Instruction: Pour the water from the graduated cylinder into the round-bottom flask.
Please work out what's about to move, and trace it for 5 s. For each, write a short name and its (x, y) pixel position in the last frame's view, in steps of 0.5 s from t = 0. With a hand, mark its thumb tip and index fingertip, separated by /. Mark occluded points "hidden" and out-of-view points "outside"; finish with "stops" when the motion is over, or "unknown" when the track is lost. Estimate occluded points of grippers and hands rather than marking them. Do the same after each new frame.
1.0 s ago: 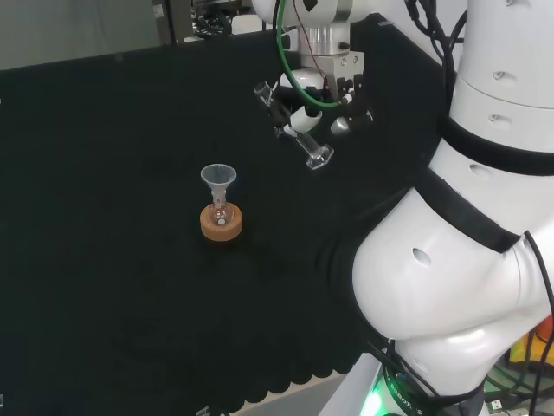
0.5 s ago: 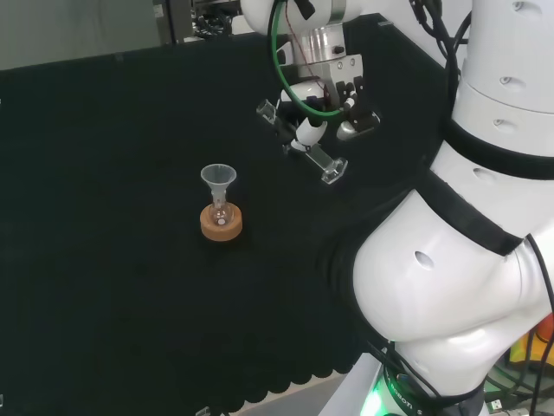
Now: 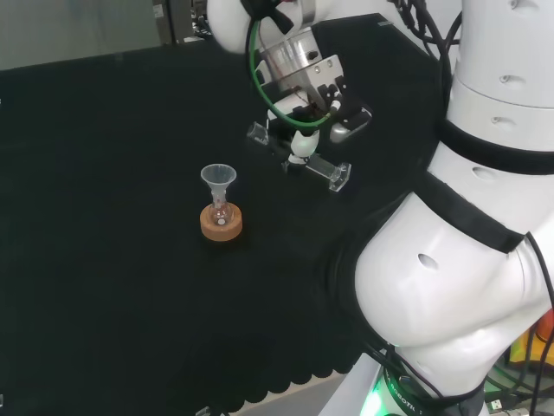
clear graduated cylinder: (299, 155) (293, 169) (290, 169) (286, 170) (284, 169) (282, 168) (282, 166) (281, 163) stops
five-fingered robot hand: (287, 168)/(274, 146) (282, 182)/(271, 165) (278, 183)/(266, 167) (274, 184)/(261, 170) (273, 184)/(258, 170) (271, 183)/(256, 170) (271, 181)/(255, 168) (269, 180)/(252, 166) stops

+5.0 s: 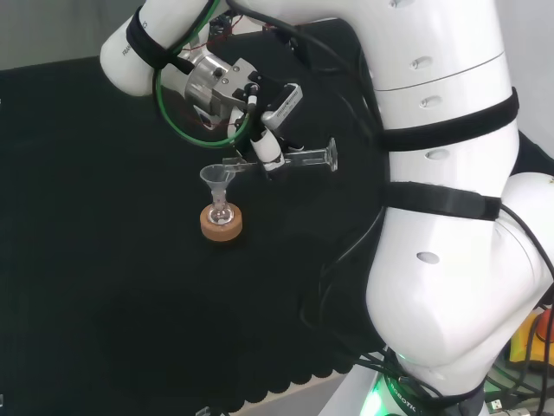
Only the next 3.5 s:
clear graduated cylinder: (280, 160) (281, 159) (282, 158) (284, 156) (279, 155) (278, 150) (278, 142) (276, 139)
five-fingered robot hand: (269, 177)/(251, 163) (271, 177)/(252, 163) (273, 175)/(254, 161) (275, 173)/(256, 159) (270, 172)/(254, 159) (269, 167)/(254, 152) (266, 157)/(256, 139) (264, 152)/(255, 132)

